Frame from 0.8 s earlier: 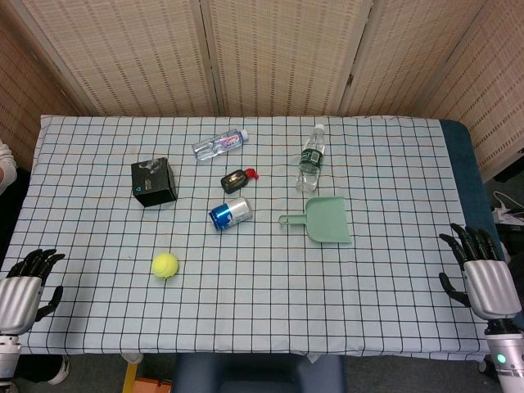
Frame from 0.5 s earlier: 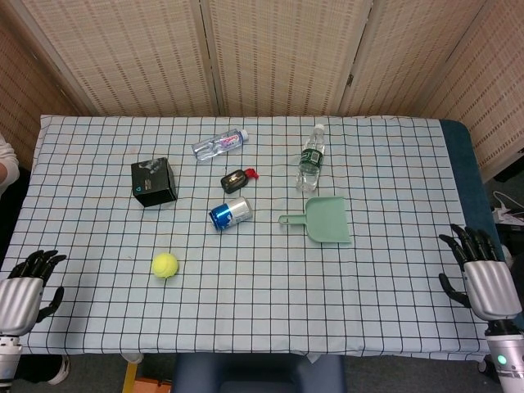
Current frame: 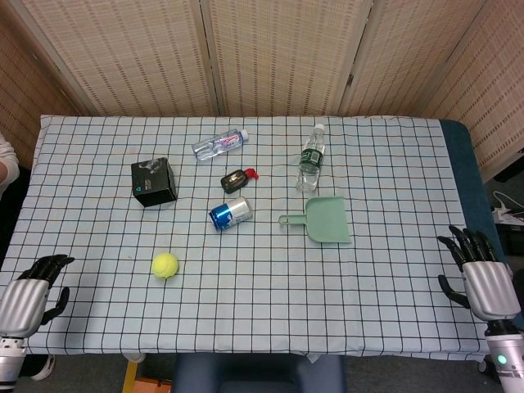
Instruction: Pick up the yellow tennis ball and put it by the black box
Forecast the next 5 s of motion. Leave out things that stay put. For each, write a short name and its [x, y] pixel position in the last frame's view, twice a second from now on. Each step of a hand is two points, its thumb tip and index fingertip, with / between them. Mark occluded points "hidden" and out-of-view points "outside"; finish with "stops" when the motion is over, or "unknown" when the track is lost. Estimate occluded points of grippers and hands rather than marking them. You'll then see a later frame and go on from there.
yellow tennis ball: [165, 265] [165, 265] [165, 265] [165, 265] [165, 265] [165, 265] [166, 258] [168, 249] [165, 244] [162, 238] [161, 231]
left robot hand: [66, 288]/[74, 260] [90, 304]/[101, 291] [135, 303]/[146, 302] [147, 302]/[157, 300] [158, 302]/[169, 297] [165, 298]/[177, 292] [167, 291]/[179, 284] [172, 282]/[182, 275] [176, 273]/[185, 267] [173, 266]/[183, 256] [170, 259]/[181, 249]

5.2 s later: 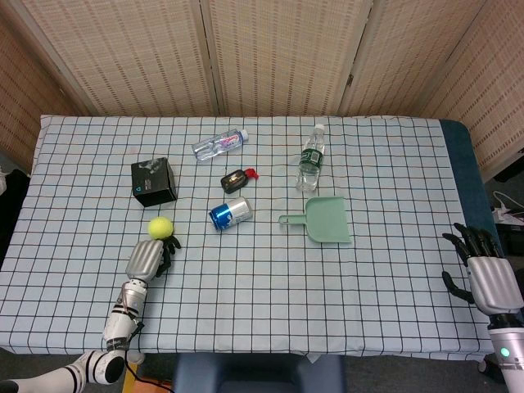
yellow tennis ball: [161, 228] [163, 219] [164, 210] [159, 200] [154, 196] [153, 196] [153, 196] [153, 195] [152, 191] hidden hidden
left robot hand: [169, 256]/[180, 247] [175, 247]/[185, 238] [179, 233]/[188, 225] [180, 220]/[189, 201] [182, 225]/[191, 195] [183, 227]/[192, 195] [182, 225]/[192, 195] [179, 222]/[186, 201] [170, 220]/[176, 201] [171, 222]/[178, 198] [154, 236]/[160, 216]

